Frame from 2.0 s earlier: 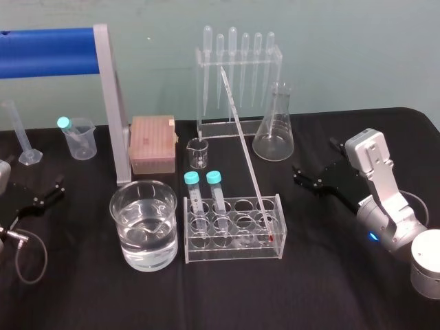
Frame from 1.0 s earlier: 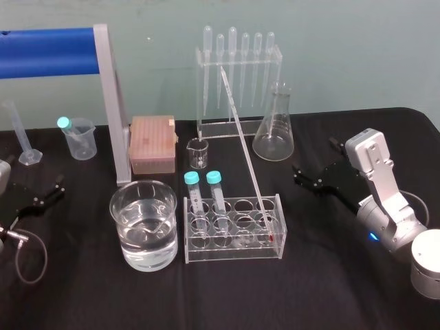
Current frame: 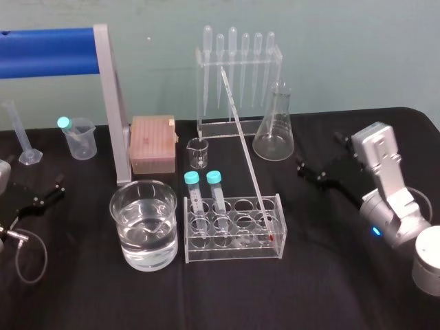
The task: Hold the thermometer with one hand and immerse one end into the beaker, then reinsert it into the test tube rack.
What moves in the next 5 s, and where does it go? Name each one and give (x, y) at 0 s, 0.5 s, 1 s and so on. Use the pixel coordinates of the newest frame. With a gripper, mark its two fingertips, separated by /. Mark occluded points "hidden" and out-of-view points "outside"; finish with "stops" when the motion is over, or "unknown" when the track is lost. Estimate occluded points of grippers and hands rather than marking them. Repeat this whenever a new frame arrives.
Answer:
glass thermometer with red bulb: (247, 154) (247, 154) (247, 154) (247, 154) (247, 154) (247, 154) (247, 154) (247, 154) (247, 154) (248, 153) (249, 144)
robot's right gripper: (296, 156)/(332, 136) (305, 88)/(347, 76) (257, 65)/(300, 50) (220, 80)/(261, 65) (212, 100)/(251, 86) (211, 109)/(249, 97) (207, 113)/(244, 101) (207, 113)/(244, 101) (210, 112)/(240, 101) (220, 109)/(232, 104) (226, 108)/(229, 107)

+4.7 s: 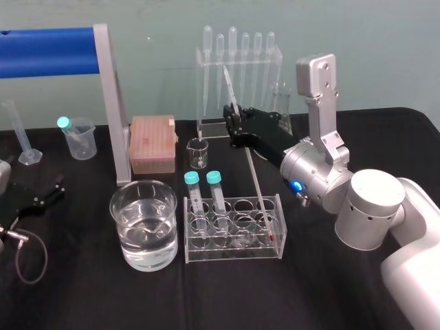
glass thermometer with red bulb: (248, 153) (249, 138) (250, 122) (250, 82) (228, 47) (187, 51) (154, 76) (132, 108) (126, 130) (127, 141) (130, 146)
robot's right gripper: (224, 108)/(230, 106) (226, 108)/(229, 107) (231, 87)/(234, 87) (240, 21)/(243, 21) outside outside (125, 21)/(127, 19) (103, 66)/(105, 64) (96, 89)/(99, 87) (96, 103)/(98, 101) (103, 108)/(105, 106)

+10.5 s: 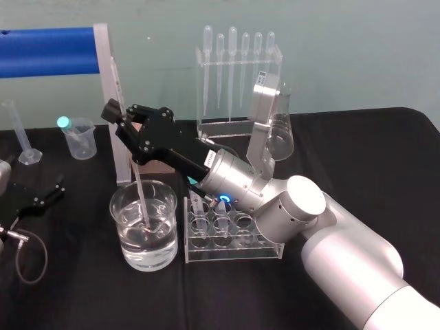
glass thermometer with red bulb: (131, 146) (131, 146) (131, 146) (130, 146) (135, 112) (165, 62) (234, 42) (288, 64) (299, 87) (293, 97) (288, 109)
robot's right gripper: (104, 108)/(106, 105) (104, 108)/(106, 105) (104, 108)/(106, 105) (104, 108)/(106, 105) (103, 84)/(105, 82) (139, 1)/outside outside (293, 11)/(296, 8) (294, 37)/(297, 36) (288, 50)/(291, 49) (279, 61)/(282, 59)

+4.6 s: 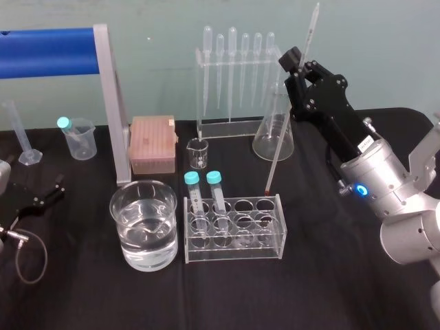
glass thermometer with red bulb: (292, 99) (287, 111) (281, 122) (277, 132) (274, 143) (273, 148) (273, 148) (274, 148) (275, 147) (276, 143) (268, 148)
robot's right gripper: (285, 53)/(287, 51) (279, 64)/(282, 63) (272, 77)/(274, 76) (267, 89)/(269, 88) (262, 103)/(264, 101) (262, 107)/(264, 106) (263, 108)/(265, 106) (263, 107)/(265, 106) (257, 107)/(267, 102) (250, 111)/(272, 98) (247, 113)/(276, 97)

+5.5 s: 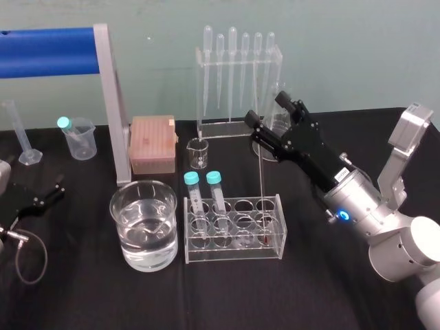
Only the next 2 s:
robot's right gripper: (247, 112)/(276, 96) (301, 87)/(344, 72) (336, 137)/(381, 130) (345, 156)/(388, 152) (345, 156)/(388, 152)

